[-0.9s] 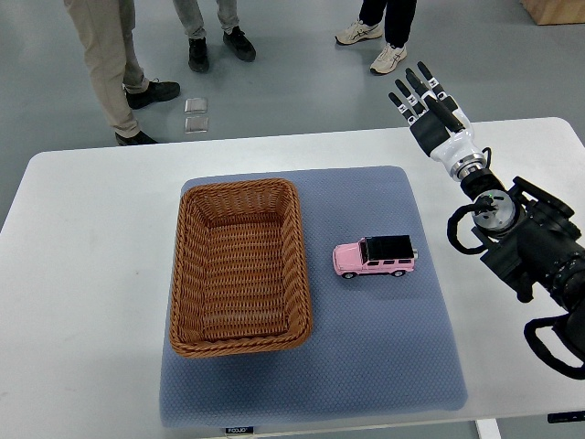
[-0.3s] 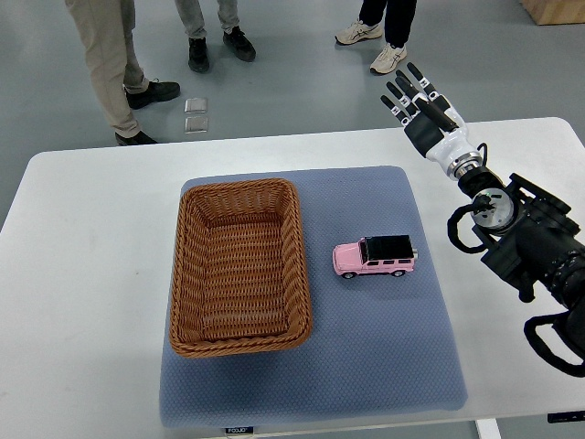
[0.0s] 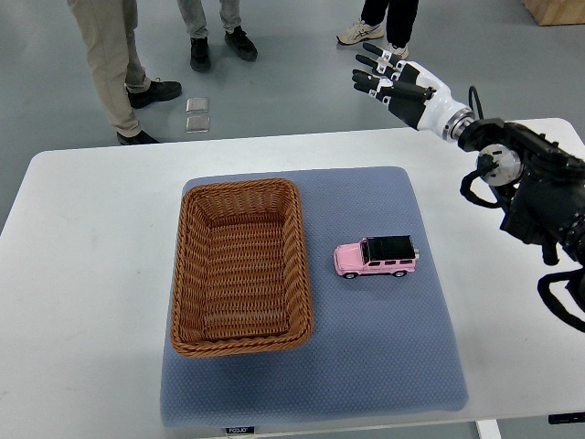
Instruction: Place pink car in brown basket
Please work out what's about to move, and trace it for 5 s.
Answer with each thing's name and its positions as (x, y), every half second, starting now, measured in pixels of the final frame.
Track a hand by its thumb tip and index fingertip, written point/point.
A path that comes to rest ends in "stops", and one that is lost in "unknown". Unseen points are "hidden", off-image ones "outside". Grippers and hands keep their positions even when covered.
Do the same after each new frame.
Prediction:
pink toy car: (376, 257) (376, 257) (376, 257) (376, 257) (376, 257) (376, 256) (373, 248) (358, 215) (324, 203) (261, 220) (237, 242)
black and white robot hand: (380, 90)/(365, 46) (335, 120)/(304, 61) (388, 220)/(331, 171) (401, 250)/(352, 201) (399, 269)/(362, 226) (392, 268)/(365, 234) (387, 254)/(364, 227) (373, 220)/(350, 192) (339, 206)/(315, 178) (276, 222)/(253, 194) (252, 243)/(229, 217)

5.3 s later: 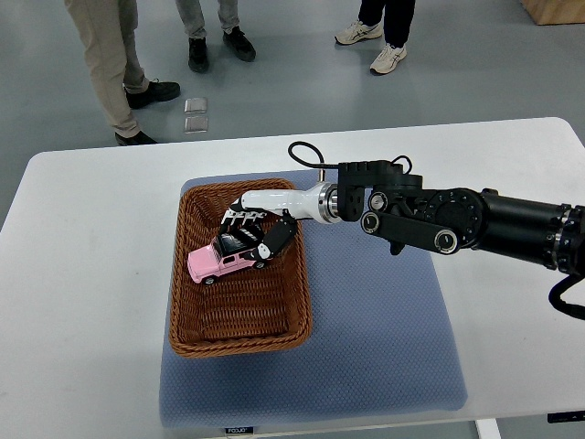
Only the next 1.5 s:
pink toy car: (229, 256) (242, 261) stops
black and white robot hand: (243, 256)/(220, 231) (278, 192)/(256, 146) (344, 108)/(342, 64) (405, 115)/(394, 76)

